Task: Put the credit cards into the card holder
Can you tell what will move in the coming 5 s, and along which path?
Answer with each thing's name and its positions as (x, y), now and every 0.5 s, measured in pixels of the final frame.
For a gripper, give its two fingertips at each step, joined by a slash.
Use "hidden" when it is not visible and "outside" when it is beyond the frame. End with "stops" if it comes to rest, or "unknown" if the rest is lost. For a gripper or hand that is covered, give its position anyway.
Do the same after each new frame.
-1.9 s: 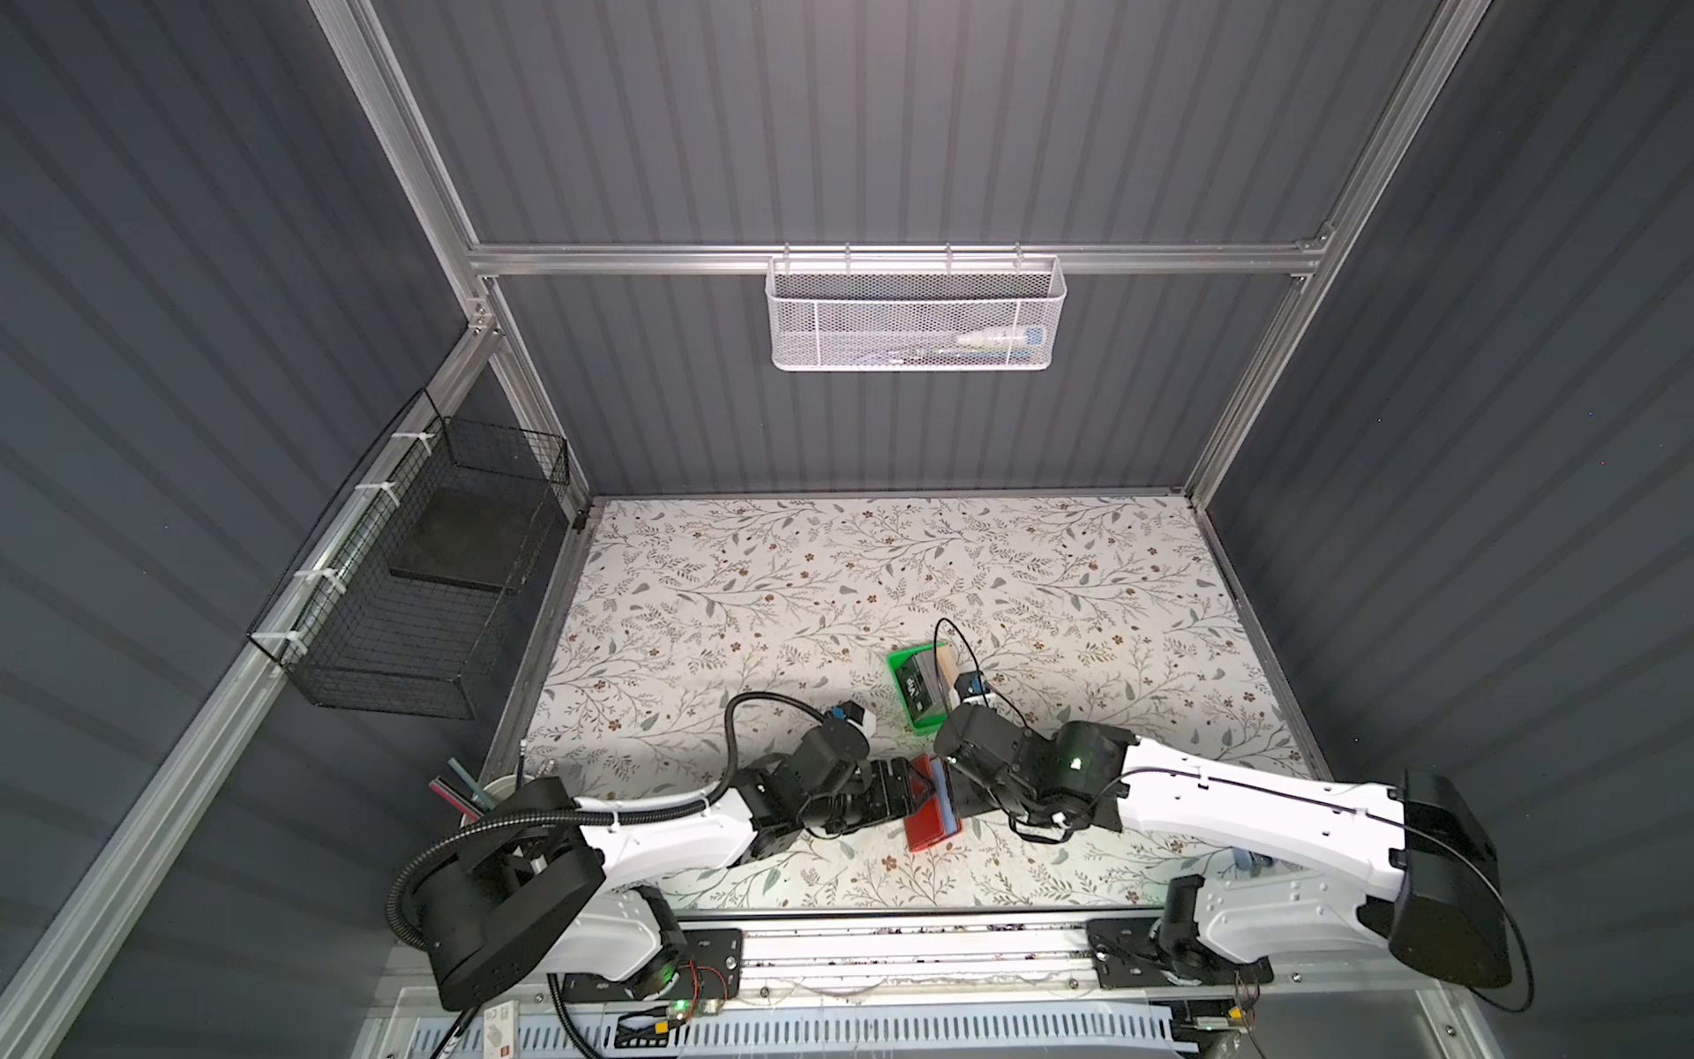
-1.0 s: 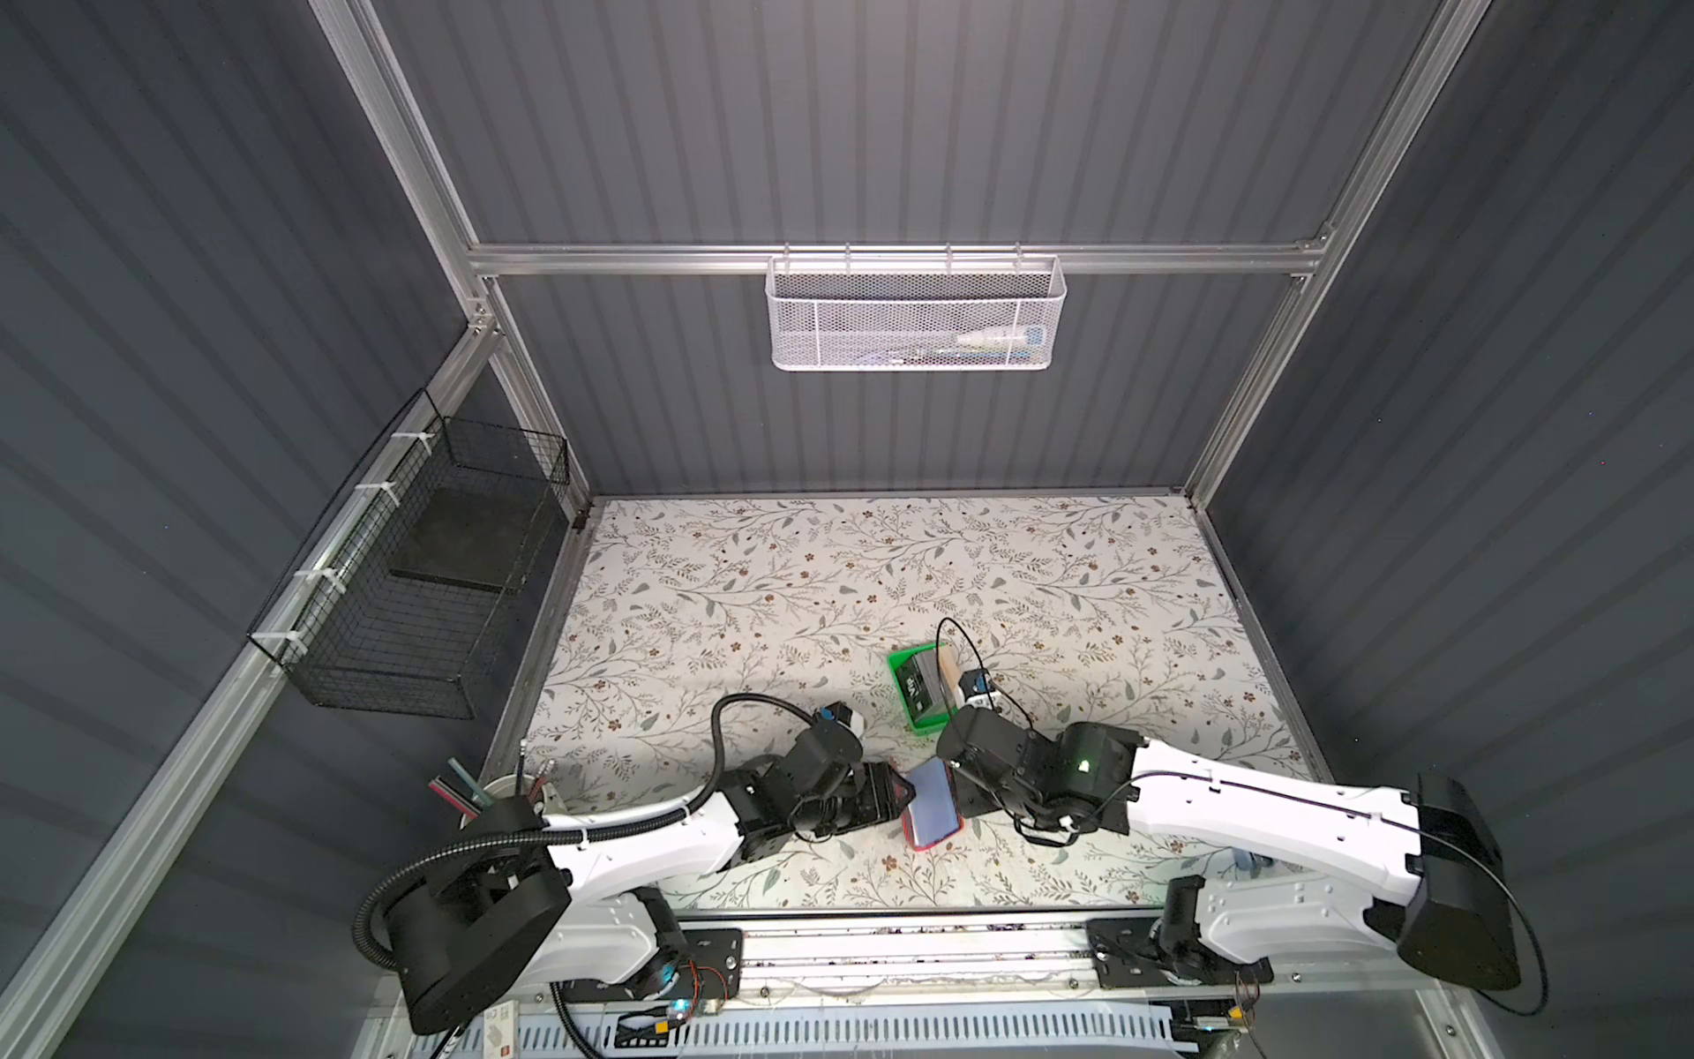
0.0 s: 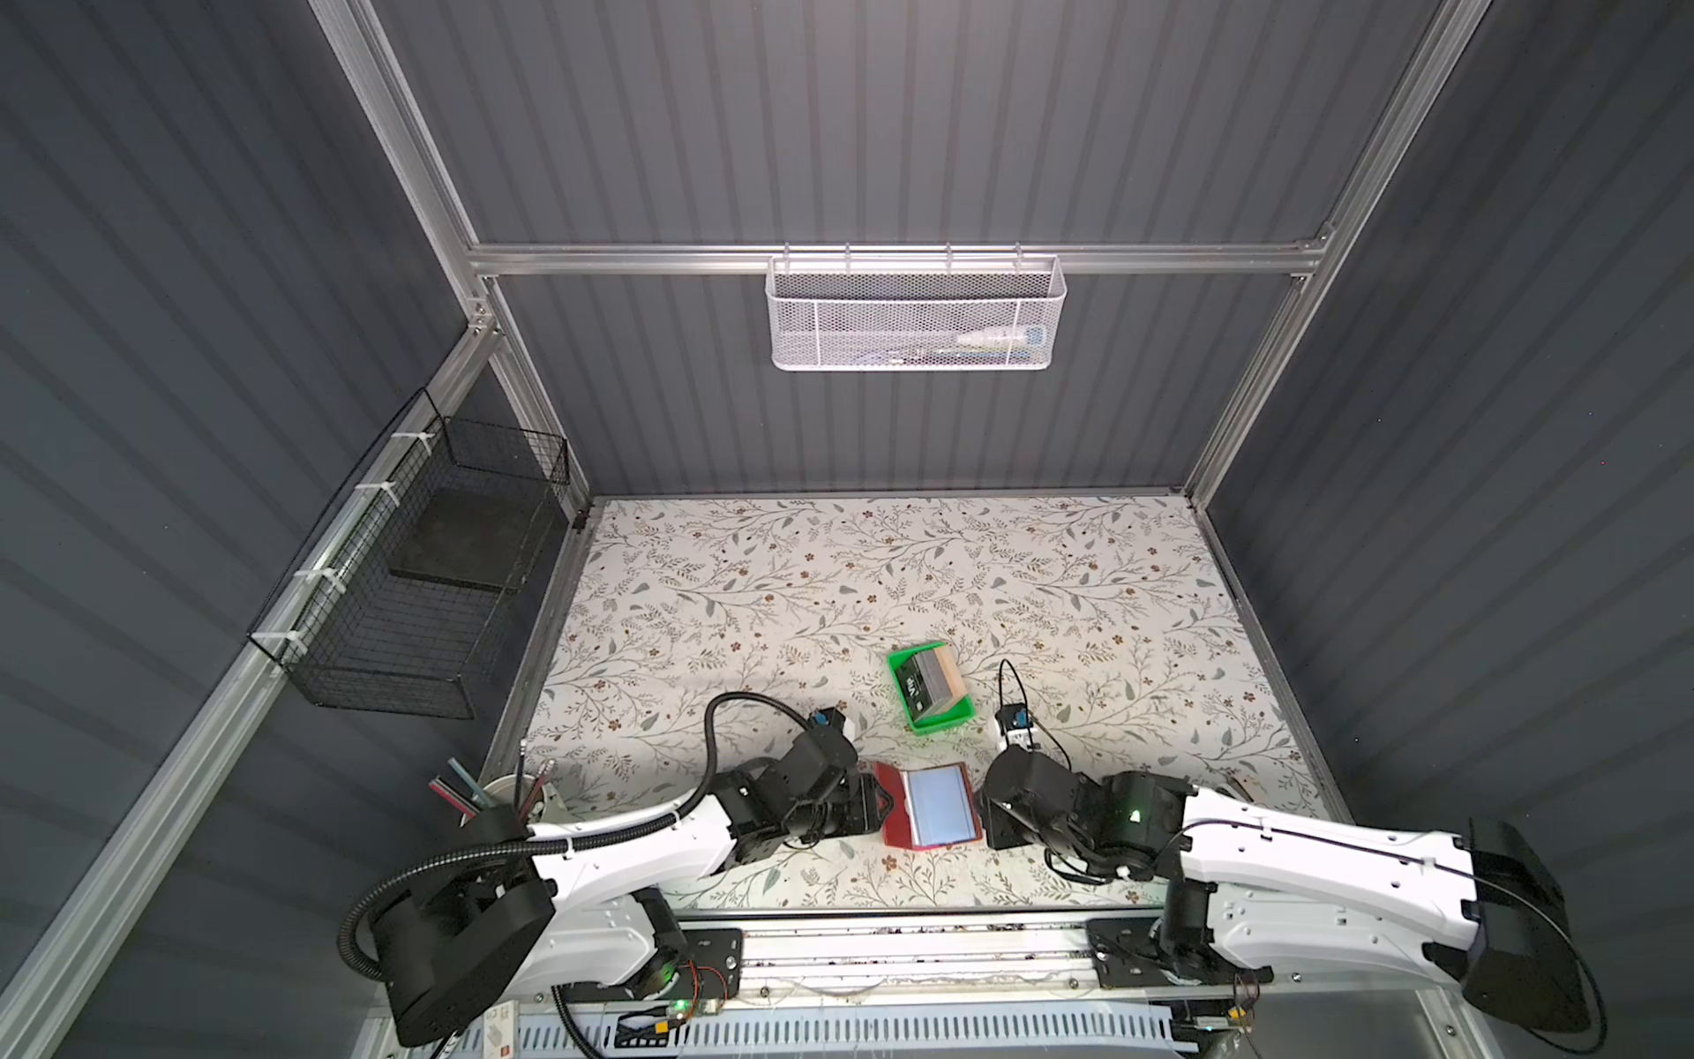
robot's left gripper: (864, 807)/(892, 804) (869, 804)/(893, 802) (867, 805)/(888, 804) (859, 785)/(880, 782) (859, 783)/(880, 781) (855, 788)/(876, 786) (859, 791)/(878, 789) (858, 790)/(876, 787) (857, 775)/(876, 773) (880, 788)/(897, 786) (875, 798)/(889, 797)
robot's right gripper: (972, 798)/(990, 795) (954, 807)/(969, 804) (940, 809)/(953, 807) (934, 791)/(948, 791) (925, 791)/(938, 789) (922, 795)/(936, 794) (931, 790)/(944, 790) (899, 804)/(908, 804) (888, 807)/(894, 807) (903, 785)/(910, 784) (939, 797)/(946, 798)

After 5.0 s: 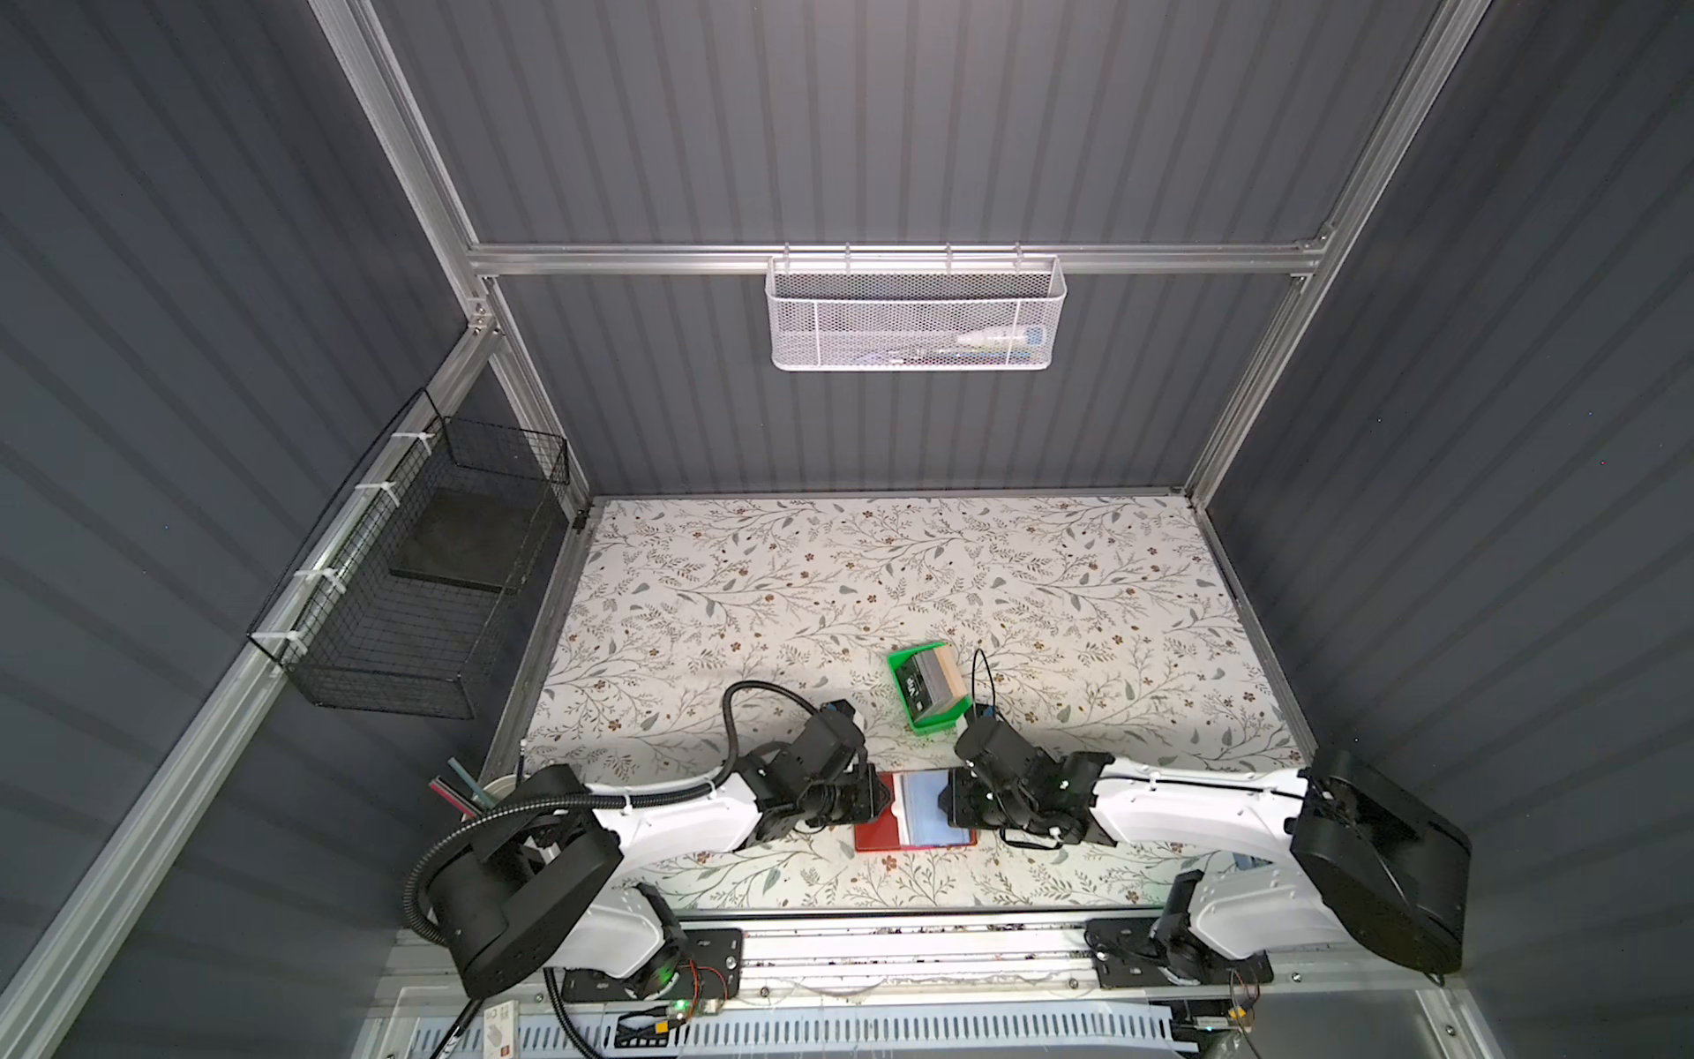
robot's left gripper: (875, 798)/(889, 797) (875, 794)/(888, 793) (875, 794)/(888, 792) (876, 789)/(889, 788) (888, 743)/(905, 741) (896, 716)/(915, 713) (897, 722)/(912, 720) (900, 722)/(908, 721) (899, 727)/(904, 727) (905, 745)/(912, 744) (896, 733)/(911, 730)
robot's right gripper: (939, 797)/(946, 798) (930, 798)/(939, 798) (929, 802)/(937, 802) (938, 805)/(947, 805) (967, 768)/(979, 768) (1007, 759)/(1038, 763) (1013, 759)/(1044, 765) (1011, 769)/(1042, 775) (1008, 773)/(1038, 779) (1005, 773)/(1034, 778) (991, 753)/(1027, 758)

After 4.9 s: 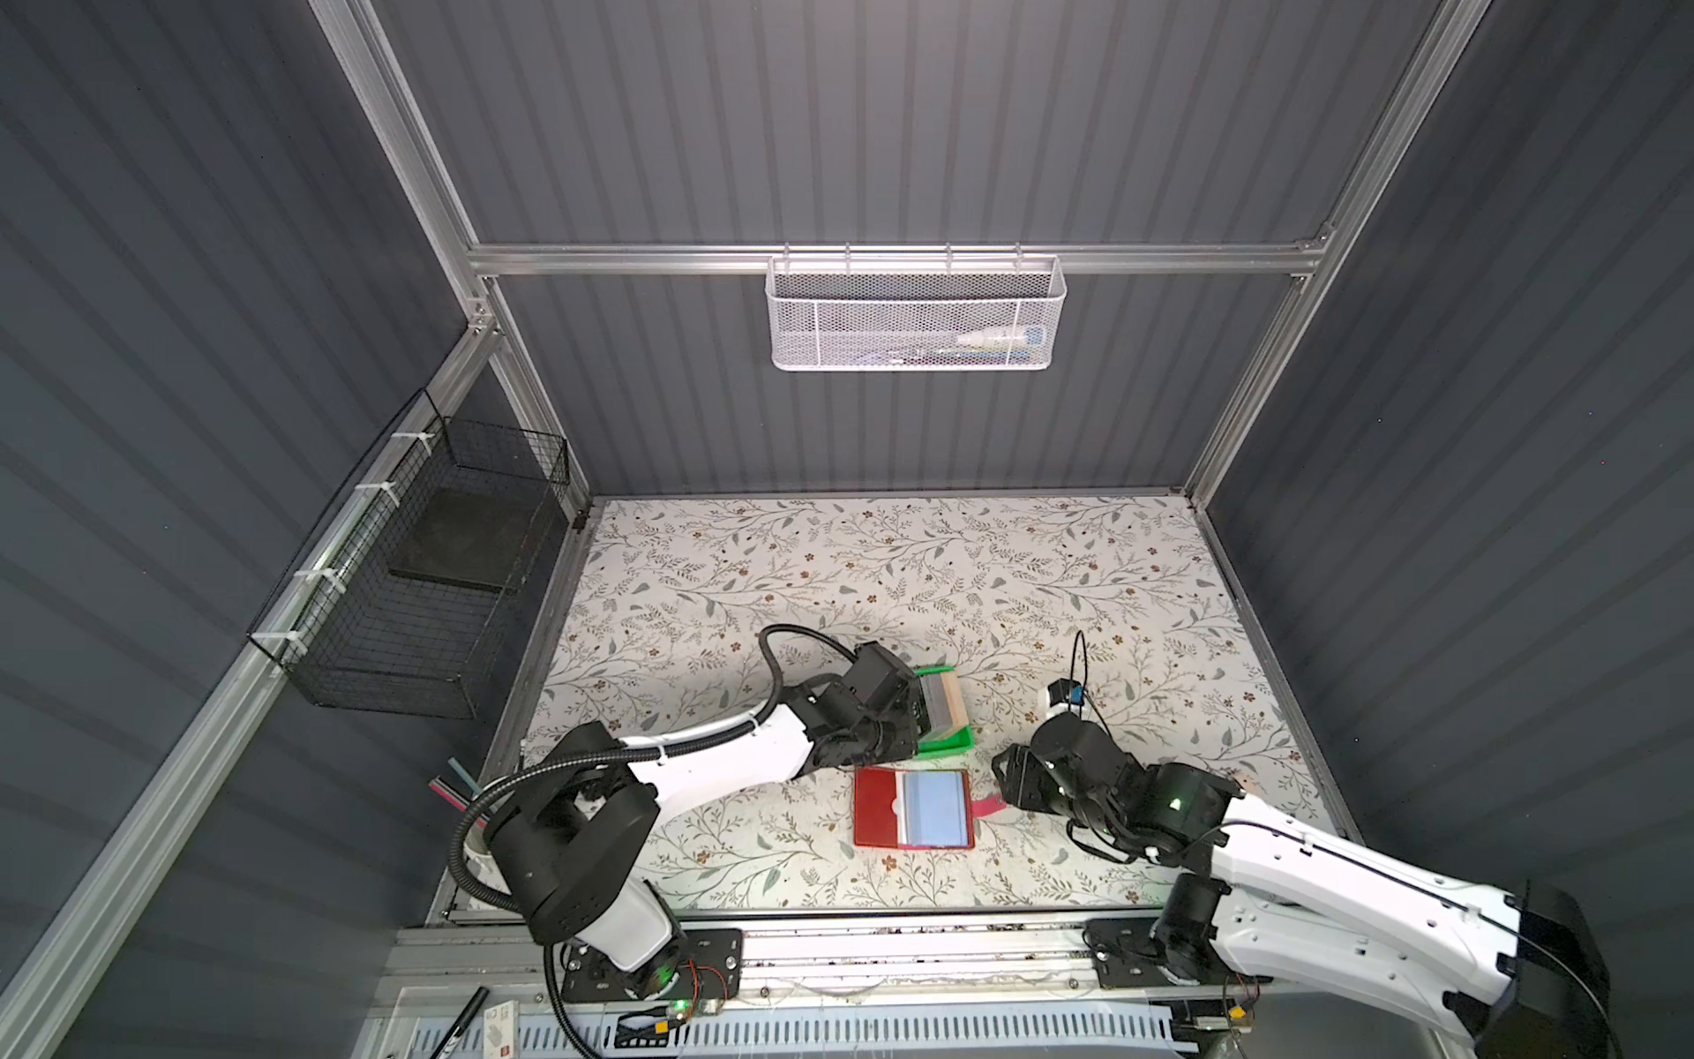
robot's left gripper: (898, 738)/(913, 735) (909, 716)/(920, 714) (905, 709)/(913, 708) (909, 708)/(916, 706) (908, 708)/(913, 707) (909, 708)/(916, 707) (914, 708)/(922, 706) (915, 707)/(923, 705) (915, 707)/(923, 705) (913, 708)/(922, 706) (899, 705)/(913, 702)
robot's right gripper: (994, 760)/(1028, 765) (960, 721)/(1002, 725) (934, 710)/(981, 711) (924, 711)/(972, 710) (925, 710)/(972, 709) (930, 701)/(977, 701) (936, 688)/(982, 688) (938, 692)/(958, 693) (935, 702)/(947, 703) (936, 698)/(936, 698) (944, 689)/(944, 689)

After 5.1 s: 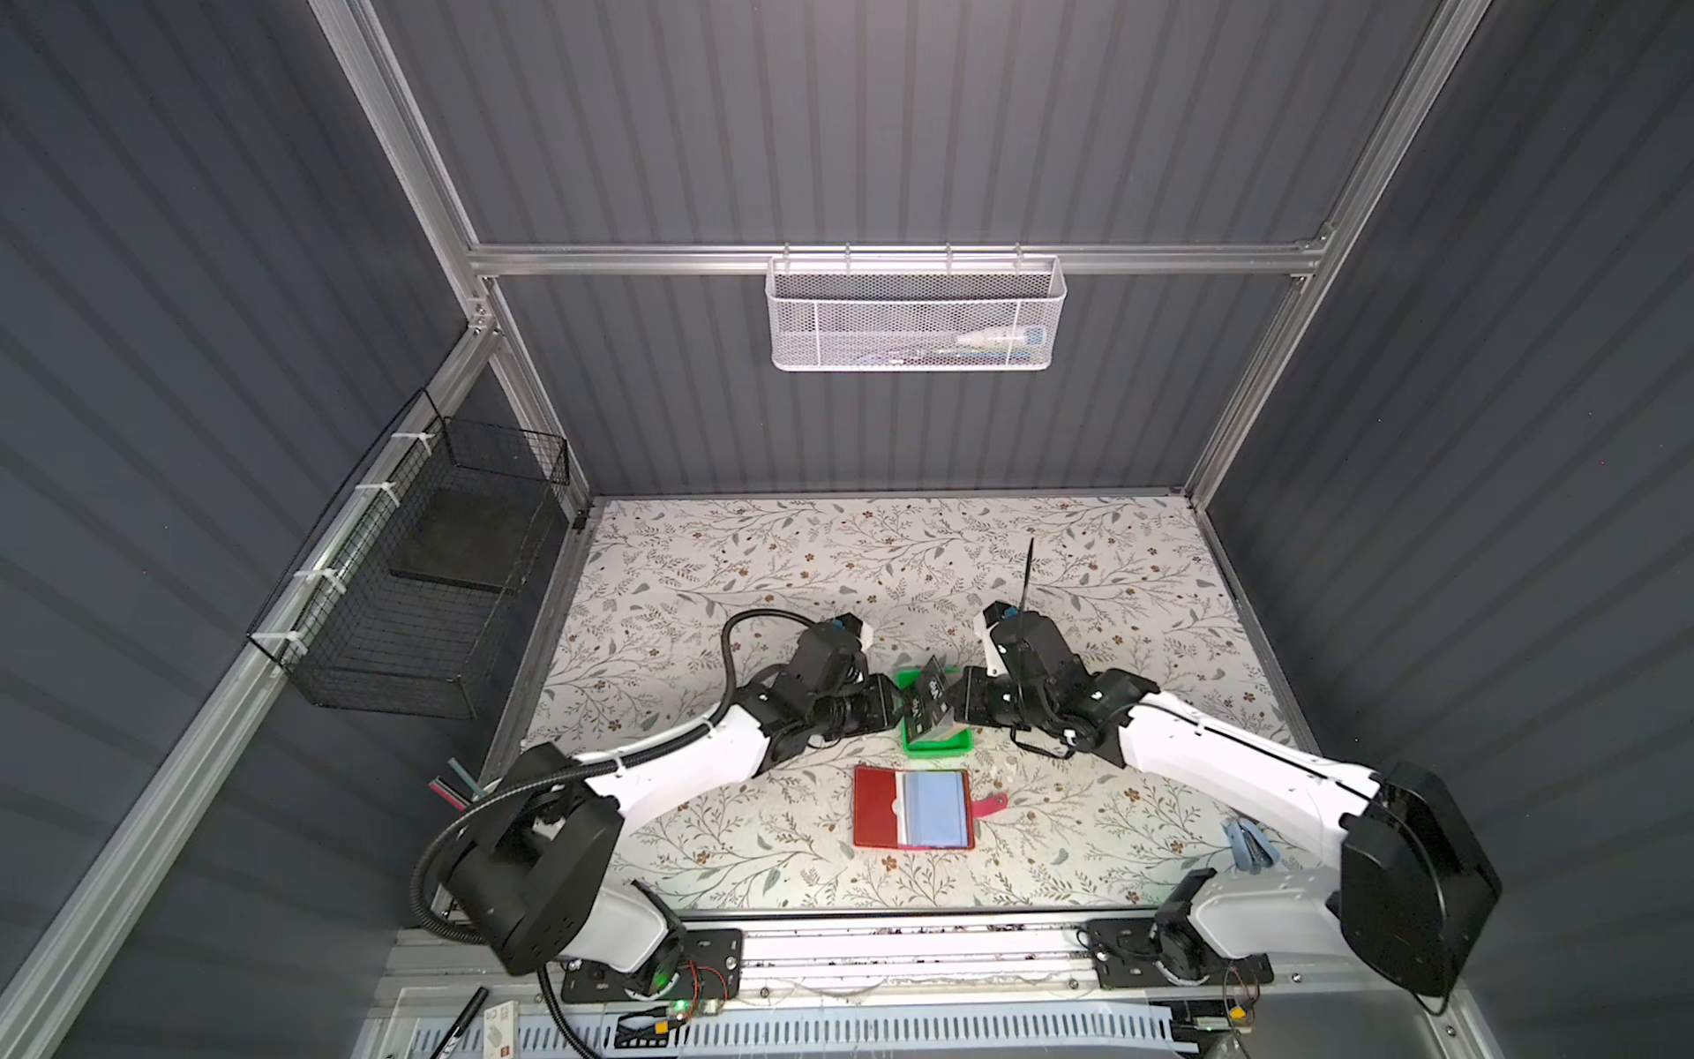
black credit card: (929, 699) (966, 710) (976, 711) (961, 705) (948, 696) (942, 696) (942, 696) (939, 709) (921, 739) (899, 786) (889, 800)
robot's left gripper: (895, 706)/(911, 702) (880, 714)/(902, 709) (879, 721)/(901, 712) (892, 716)/(908, 710) (915, 718)/(924, 714) (930, 709)/(936, 706) (936, 708)/(937, 707) (936, 710)/(936, 710) (908, 744)/(908, 744) (888, 790)/(888, 790) (879, 802)/(880, 802)
robot's right gripper: (949, 691)/(949, 691) (984, 718)/(984, 718) (997, 729)/(997, 729) (982, 722)/(982, 722) (975, 715)/(975, 715) (968, 717)/(968, 718) (969, 719)/(969, 719) (971, 727)/(974, 730) (960, 781)/(972, 783) (961, 812)/(972, 814) (949, 827)/(960, 829)

